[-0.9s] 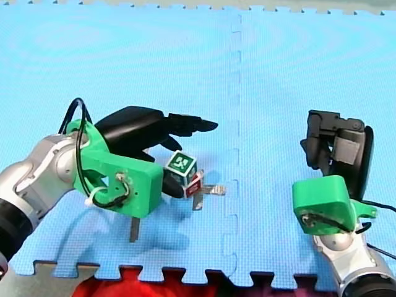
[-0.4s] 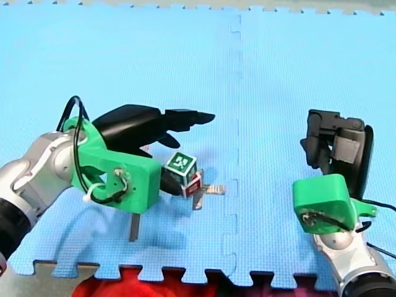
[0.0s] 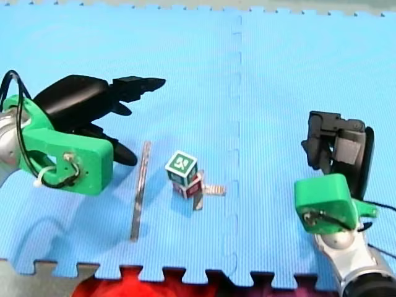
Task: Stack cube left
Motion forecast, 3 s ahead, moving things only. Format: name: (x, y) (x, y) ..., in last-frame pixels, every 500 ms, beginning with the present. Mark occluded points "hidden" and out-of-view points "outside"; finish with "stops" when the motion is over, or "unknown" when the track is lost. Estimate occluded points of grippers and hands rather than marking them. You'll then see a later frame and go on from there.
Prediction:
robot's left hand: (139, 135) (111, 137) (93, 140) (103, 130) (107, 116) (113, 120) (121, 119)
robot's right hand: (297, 131) (298, 131) (305, 134) (321, 139) (322, 142) (316, 141) (314, 140)

